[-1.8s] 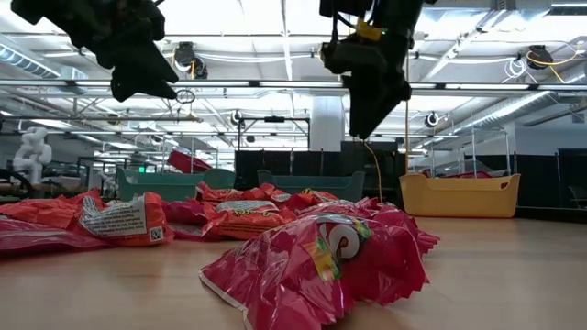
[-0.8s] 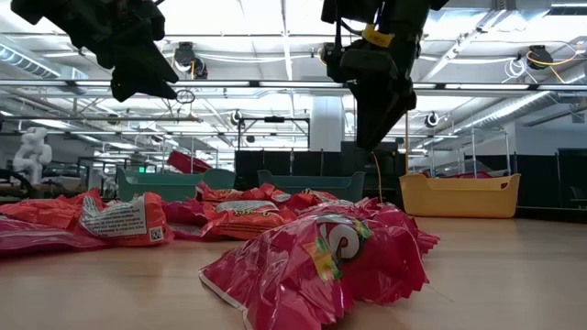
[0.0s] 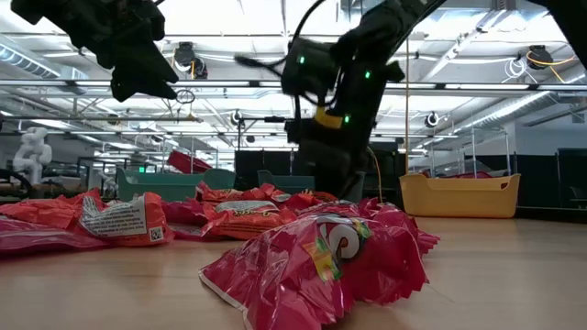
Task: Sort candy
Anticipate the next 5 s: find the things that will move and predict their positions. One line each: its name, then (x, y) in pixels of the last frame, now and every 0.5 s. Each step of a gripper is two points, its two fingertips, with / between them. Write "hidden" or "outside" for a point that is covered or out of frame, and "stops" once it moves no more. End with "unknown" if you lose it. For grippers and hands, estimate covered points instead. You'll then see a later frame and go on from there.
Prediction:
small red candy packet: hidden hidden (322, 105) (325, 138) hidden hidden hidden hidden hidden hidden hidden
orange candy packet: (312, 200) (312, 200) (312, 200) (312, 200) (312, 200) (312, 200) (312, 200) (312, 200) (309, 198) (312, 168) (343, 97)
orange candy packet: (283, 199) (283, 199) (283, 199) (283, 199) (283, 199) (283, 199) (283, 199) (283, 199) (283, 201) (294, 198) (305, 200)
robot's right gripper: (318, 218)/(327, 214) (328, 203)/(329, 203) (322, 106)/(323, 106) (321, 149)/(328, 151) (328, 135)/(344, 142) (322, 116)/(338, 126) (312, 96)/(322, 109) (302, 155)/(314, 161) (312, 226)/(323, 223) (316, 176)/(317, 177) (351, 101)/(352, 102)

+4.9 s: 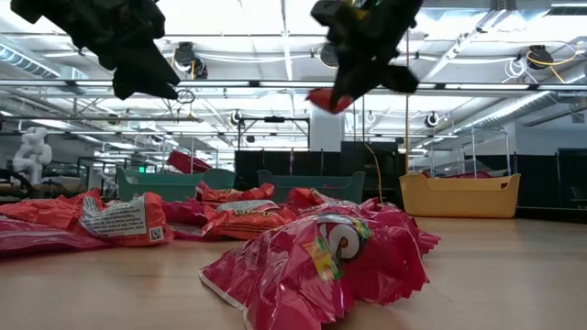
orange candy packet: (329, 99) (400, 91) (437, 122) hidden hidden hidden hidden hidden hidden hidden hidden
orange candy packet: (305, 200) (305, 200) (305, 200) (305, 200) (305, 200) (305, 200) (305, 200) (305, 200) (305, 200) (300, 200) (307, 147)
robot's left gripper: (178, 97)/(179, 82) (177, 94)/(174, 81) (177, 94)/(175, 80) (189, 79)/(187, 63) (188, 79)/(186, 63) (188, 79)/(186, 63) (188, 79)/(186, 63) (188, 80)/(185, 64) (187, 81)/(185, 65) stops
robot's right gripper: (335, 109)/(336, 109) (407, 97)/(407, 98) (442, 130)/(443, 130) (450, 159)/(454, 159) (444, 153)/(459, 155) (420, 95)/(432, 105) (364, 83)/(375, 99) (316, 127)/(331, 139) (284, 185)/(303, 192) (290, 229)/(303, 231) (299, 154)/(300, 154)

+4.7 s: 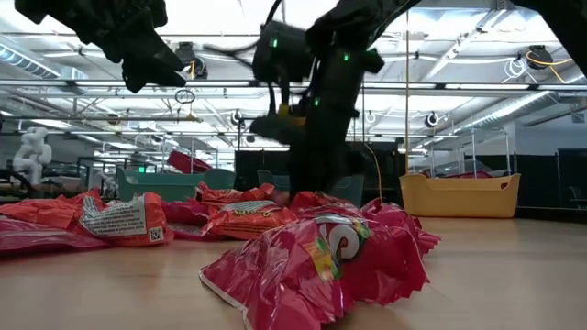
orange candy packet: (298, 201) (314, 111) (391, 109) (436, 137) hidden hidden hidden hidden hidden hidden hidden
robot's left gripper: (185, 84)/(183, 68) (185, 84)/(183, 68) (185, 84)/(183, 68) (185, 84)/(183, 68) (185, 84)/(183, 68) (185, 84)/(183, 68) (185, 84)/(183, 67) (185, 84)/(186, 66) (191, 80)/(194, 64) (191, 83)/(194, 69) (185, 142)/(177, 133)
robot's right gripper: (296, 211)/(297, 211) (317, 118)/(318, 118) (394, 114)/(395, 115) (444, 150)/(445, 150) (441, 155)/(455, 157) (439, 155)/(456, 157) (441, 156)/(458, 157) (442, 156)/(459, 158) (440, 156)/(457, 157) (439, 155)/(456, 157) (434, 154)/(451, 156)

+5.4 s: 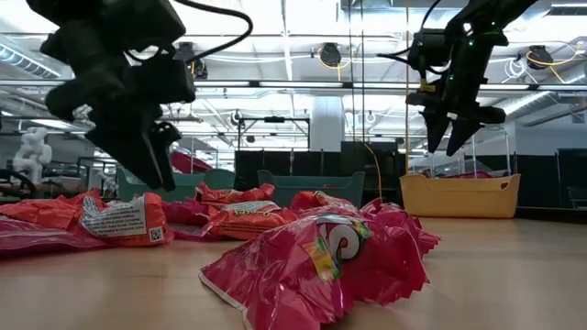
flat dark red candy packet: (174, 214) (178, 217) (176, 216) (176, 219) (176, 219) (176, 219) (176, 219) (173, 208) (163, 159) (179, 136) (176, 143)
robot's left gripper: (172, 189)/(158, 187) (186, 230)/(171, 235) (165, 219)/(164, 219) (161, 159)/(161, 159) (189, 176)/(181, 175) (181, 196)/(161, 200) (165, 239)/(141, 246) (158, 226)/(156, 227) (172, 149)/(171, 149) (187, 137)/(187, 138) (174, 142)/(178, 144)
robot's right gripper: (432, 153)/(448, 155) (432, 153)/(449, 156) (432, 153)/(449, 156) (431, 152)/(447, 155) (427, 151)/(443, 154) (426, 150)/(442, 153) (426, 150)/(442, 154) (426, 150)/(442, 153) (420, 147)/(436, 151) (405, 138)/(420, 145) (403, 136)/(419, 143)

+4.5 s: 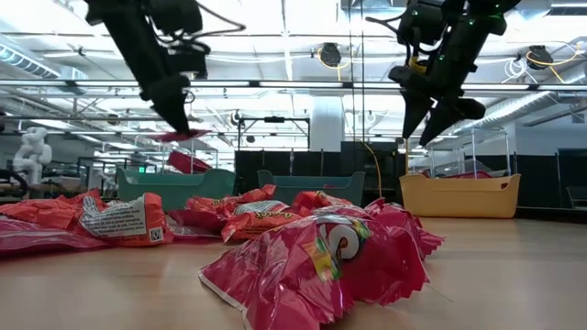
robot's left gripper: (187, 137)/(187, 138) (174, 142)/(178, 144) (168, 146)/(172, 148) (142, 153)/(148, 151) (91, 143)/(98, 140) (84, 128)/(90, 120) (81, 132)/(88, 124) (82, 132)/(90, 122) (49, 148)/(53, 140) (18, 175)/(20, 171) (5, 234)/(4, 240)
robot's right gripper: (405, 138)/(420, 145) (403, 136)/(419, 143) (402, 135)/(418, 142) (402, 135)/(418, 142) (400, 134)/(416, 141) (395, 130)/(411, 139) (393, 129)/(410, 138) (393, 128)/(410, 138) (394, 119)/(413, 132) (406, 111)/(426, 125) (435, 91)/(451, 111)

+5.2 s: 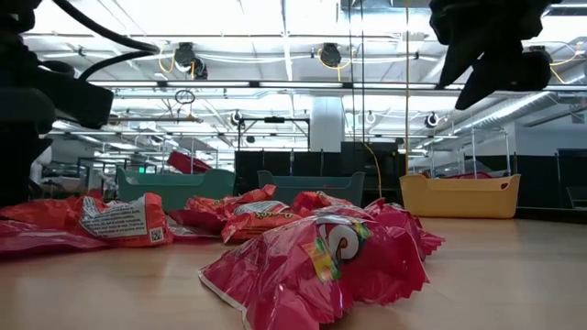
flat dark red candy packet: hidden hidden hidden (114, 83) (150, 110) (186, 138) hidden hidden hidden hidden hidden
robot's left gripper: outside outside (41, 94)/(41, 93) (134, 90)/(135, 90) (186, 120)/(186, 120) (184, 138)/(186, 139) (184, 139)/(188, 139) (184, 139)/(187, 139) (183, 139)/(187, 140) (182, 139)/(188, 139) (179, 117)/(184, 115)
robot's right gripper: (443, 87)/(457, 108) (449, 80)/(462, 103) (451, 77)/(463, 100) (442, 77)/(457, 99) (425, 75)/(445, 96) stops

